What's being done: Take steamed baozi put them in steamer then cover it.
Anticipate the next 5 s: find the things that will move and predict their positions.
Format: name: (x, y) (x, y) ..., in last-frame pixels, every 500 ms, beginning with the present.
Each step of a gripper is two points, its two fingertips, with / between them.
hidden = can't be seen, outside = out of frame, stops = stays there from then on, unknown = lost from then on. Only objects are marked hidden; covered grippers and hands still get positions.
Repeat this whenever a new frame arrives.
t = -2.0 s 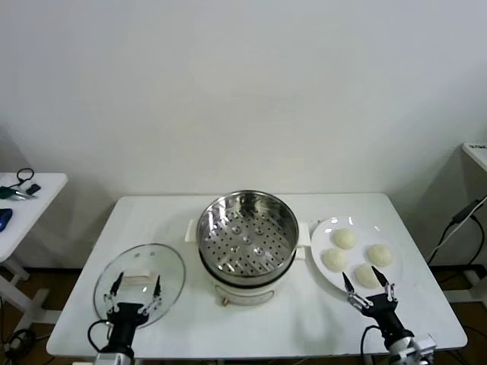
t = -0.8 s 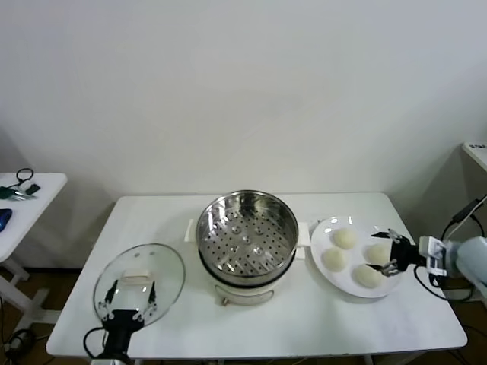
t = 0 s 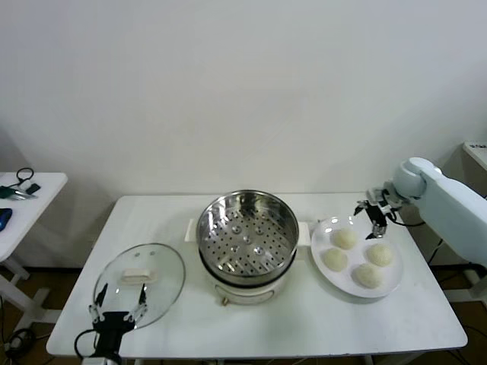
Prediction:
white baozi: (345, 238) (345, 238) (344, 238) (344, 238) (338, 219) (332, 199) (308, 201) (279, 209) (251, 216) (245, 218) (246, 219)
robot's left gripper: (110, 297)/(146, 297) (105, 300)/(141, 298) (105, 301)/(140, 300) (104, 302)/(139, 301) (102, 305)/(138, 303) (99, 307)/(135, 305) (102, 311)/(138, 310) (102, 313)/(138, 312) stops
robot's right gripper: (356, 227)/(367, 251) (348, 234)/(361, 255) (344, 239)/(356, 259) (342, 242)/(352, 260) (343, 238)/(354, 254) (324, 201)/(341, 215) (269, 185)/(292, 192) (240, 210)/(263, 211) (237, 228)/(259, 226) (237, 230)/(264, 228) (241, 212)/(269, 216)

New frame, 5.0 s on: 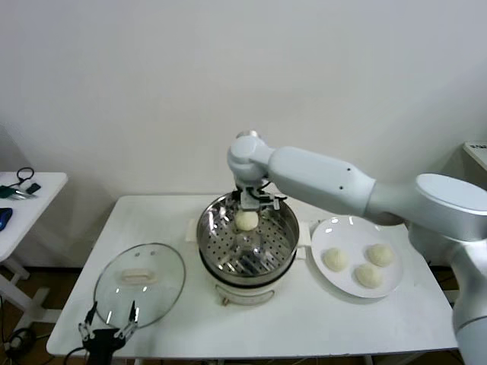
white baozi: (335, 259) (335, 259) (335, 259) (335, 259) (335, 259) (335, 259) (336, 251) (315, 205) (288, 199) (256, 220) (224, 241)
robot's right gripper: (241, 212)/(269, 216) (285, 196)/(303, 219) (330, 224)/(339, 250) (340, 249)/(348, 274) (336, 257)/(343, 281) (337, 260)/(343, 280) (337, 247)/(343, 265) (319, 193)/(324, 213) (269, 197)/(274, 218) (236, 228)/(242, 249) (228, 238)/(235, 262)

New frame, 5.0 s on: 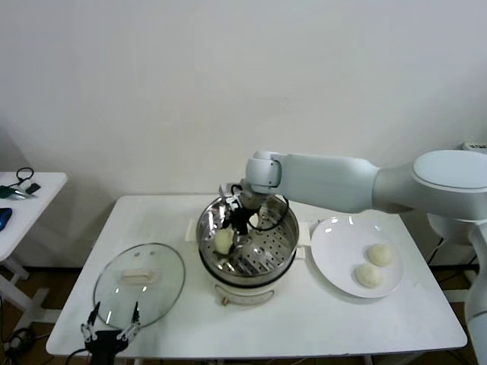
white baozi: (368, 275) (368, 275) (368, 275) (368, 275) (368, 275) (368, 275) (368, 275) (351, 252) (330, 223) (303, 206) (261, 237)
robot's left gripper: (104, 315)/(140, 314) (106, 315)/(142, 314) (105, 314)/(141, 314) (104, 316)/(140, 316) (102, 318)/(138, 317) (100, 323)/(136, 321) stops
robot's right gripper: (228, 238)/(235, 262) (233, 230)/(241, 256) (263, 217)/(273, 244) (314, 238)/(323, 266) (352, 265)/(364, 292) (365, 269)/(377, 295) (366, 273)/(379, 296) (364, 270)/(375, 289) (336, 222)/(356, 236) (287, 210)/(312, 215) (245, 251)/(270, 249)

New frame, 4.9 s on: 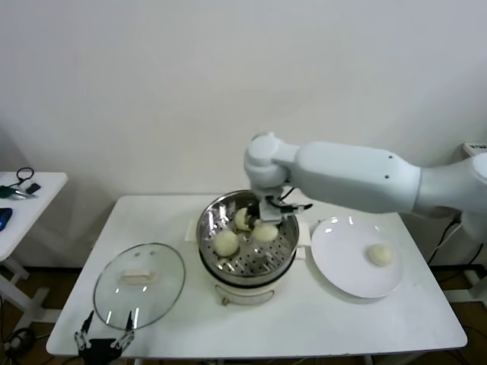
white baozi: (265, 231) (247, 261) (251, 261) stops
white baozi: (380, 255) (380, 255) (380, 255) (380, 255) (380, 255) (380, 255) (380, 255) (380, 255) (380, 255) (379, 251) (351, 212)
robot's left gripper: (98, 324)/(134, 323) (100, 324)/(135, 324) (100, 324)/(136, 324) (100, 324)/(136, 324) (101, 325)/(137, 325) (101, 324)/(136, 324) (99, 326)/(135, 326) (100, 328)/(136, 328) (101, 328)/(137, 328) (101, 328)/(137, 328) (110, 325)/(145, 325)
robot's right gripper: (251, 243)/(276, 242) (237, 269)/(262, 264) (241, 271)/(270, 265) (246, 251)/(277, 250) (270, 216)/(299, 229) (333, 213)/(349, 238) (373, 239)/(386, 263) (379, 249)/(390, 273) (378, 256)/(389, 279) (380, 255)/(388, 274) (349, 213)/(356, 232)

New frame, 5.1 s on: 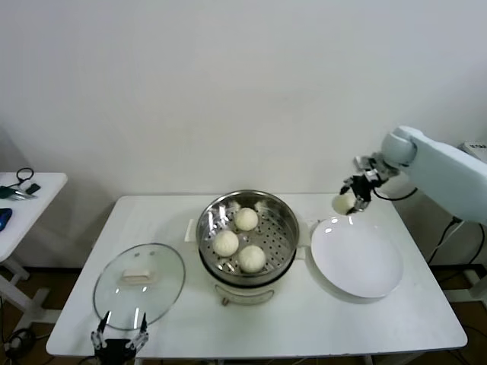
white baozi: (344, 203) (290, 187) (269, 215) (271, 228) (273, 233) stops
robot's left gripper: (113, 324)/(148, 325) (123, 319)/(157, 321) (118, 315)/(152, 317) (117, 312)/(151, 313) (117, 310)/(151, 312) (116, 308)/(150, 309) (111, 304)/(146, 306) (102, 298)/(138, 302) (99, 280)/(128, 294) (125, 270)/(136, 289) (138, 272)/(141, 292)
robot's right gripper: (341, 203)/(347, 222) (290, 190)/(295, 211) (271, 216)/(278, 236) (273, 228)/(281, 248) (275, 228)/(285, 252) (271, 213)/(279, 238) (273, 186)/(273, 214) (301, 163)/(285, 189) (337, 183)/(313, 199) (364, 219)/(338, 230) (373, 233)/(346, 242)

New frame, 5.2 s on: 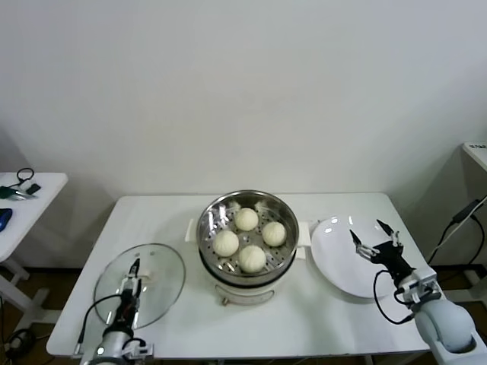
glass lid with white handle: (139, 286) (140, 284) (140, 282) (133, 278) (125, 275) (124, 269) (145, 254) (167, 240) (191, 231) (220, 230) (243, 230)
robot's left gripper: (139, 271)/(142, 291) (137, 267)/(139, 286) (136, 259)/(139, 276) (140, 264)/(141, 271) (138, 265)/(139, 267) (112, 259)/(113, 260) (92, 238)/(94, 239) (146, 217)/(147, 219) (192, 216)/(193, 218) (221, 213)/(221, 215) (243, 211)/(243, 213)
robot's right gripper: (375, 235)/(348, 244) (372, 239)/(345, 249) (370, 243)/(344, 253) (370, 244)/(344, 255) (370, 244)/(344, 255) (372, 243)/(346, 254) (371, 239)/(345, 250) (363, 238)/(338, 250) (359, 238)/(334, 249) (366, 237)/(340, 247) (368, 237)/(342, 246)

